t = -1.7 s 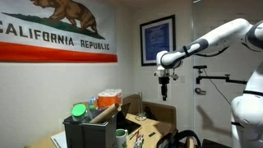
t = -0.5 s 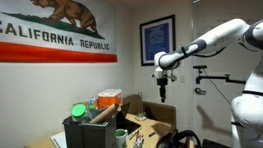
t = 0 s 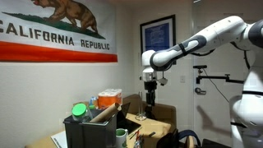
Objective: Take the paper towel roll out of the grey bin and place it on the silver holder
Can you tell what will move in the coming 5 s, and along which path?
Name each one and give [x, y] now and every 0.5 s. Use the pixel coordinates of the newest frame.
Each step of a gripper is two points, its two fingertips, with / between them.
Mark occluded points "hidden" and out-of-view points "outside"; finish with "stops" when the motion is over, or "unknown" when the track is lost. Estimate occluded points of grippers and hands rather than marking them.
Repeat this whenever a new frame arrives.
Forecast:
cardboard paper towel roll: [100, 118] [100, 118] [100, 118] [100, 118] [100, 118] [100, 118] [100, 118] [98, 118] [96, 118] [93, 118] [91, 118]
grey plastic bin: [90, 133] [90, 133] [90, 133] [90, 133] [90, 133] [90, 133] [90, 133] [89, 133] [88, 132] [85, 132] [84, 131]
clear jar with green lid: [83, 116] [83, 116] [83, 116] [83, 116] [83, 116] [83, 116] [83, 116] [80, 115] [77, 115] [75, 115] [74, 115]
gripper: [153, 106]/[150, 110] [143, 102]/[139, 105] [141, 102]/[135, 105] [137, 102]/[131, 105] [128, 104]/[121, 106] [127, 101]/[121, 102] [126, 100]/[120, 101] [125, 105]/[120, 107] [118, 111]/[113, 113] [112, 112]/[111, 113] [112, 110]/[109, 112]

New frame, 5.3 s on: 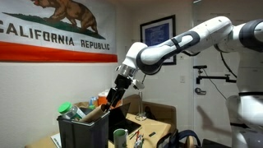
cardboard paper towel roll: [87, 119] [87, 119] [87, 119] [84, 118] [84, 117] [83, 113] [86, 104] [98, 86] [107, 70] [118, 72] [124, 73]
gripper: [112, 106]/[107, 108] [112, 104]/[105, 106] [109, 107]/[102, 110] [102, 109]/[98, 111] [100, 109]/[99, 109] [100, 103]/[99, 103] [103, 92]/[103, 92] [114, 69]/[114, 69] [120, 54]/[119, 54] [127, 60]/[126, 60] [134, 63]/[134, 63]

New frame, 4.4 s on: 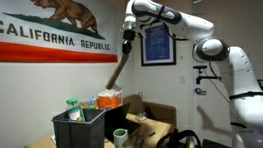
cardboard paper towel roll: [117, 72] [122, 73] [128, 74] [133, 74] [140, 73] [147, 75] [146, 79] stops
gripper: [125, 59]/[125, 59] [133, 63]/[133, 63] [136, 63]/[136, 63] [136, 63]/[136, 63] [141, 62]/[141, 62] [152, 65]/[152, 65] [151, 70]/[151, 70] [148, 71]/[148, 71] [148, 71]/[147, 71] [150, 71]/[150, 71] [151, 72]/[150, 73]

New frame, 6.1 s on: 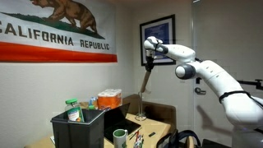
cardboard paper towel roll: [145, 82] [145, 83] [144, 84] [144, 87] [145, 90] [147, 93] [148, 94] [149, 96] [149, 100] [148, 111] [148, 111]
silver paper towel holder: [141, 108] [141, 108] [140, 108] [140, 109] [142, 110] [145, 112] [146, 113] [147, 114] stops
gripper: [149, 74]/[149, 74] [149, 75]/[149, 75] [149, 76]/[148, 76] [149, 79]/[148, 79] [150, 81]/[150, 81] [151, 83]/[151, 83] [153, 85]/[152, 85] [154, 86]/[152, 86] [155, 82]/[150, 83] [154, 79]/[149, 79] [153, 71]/[148, 71]

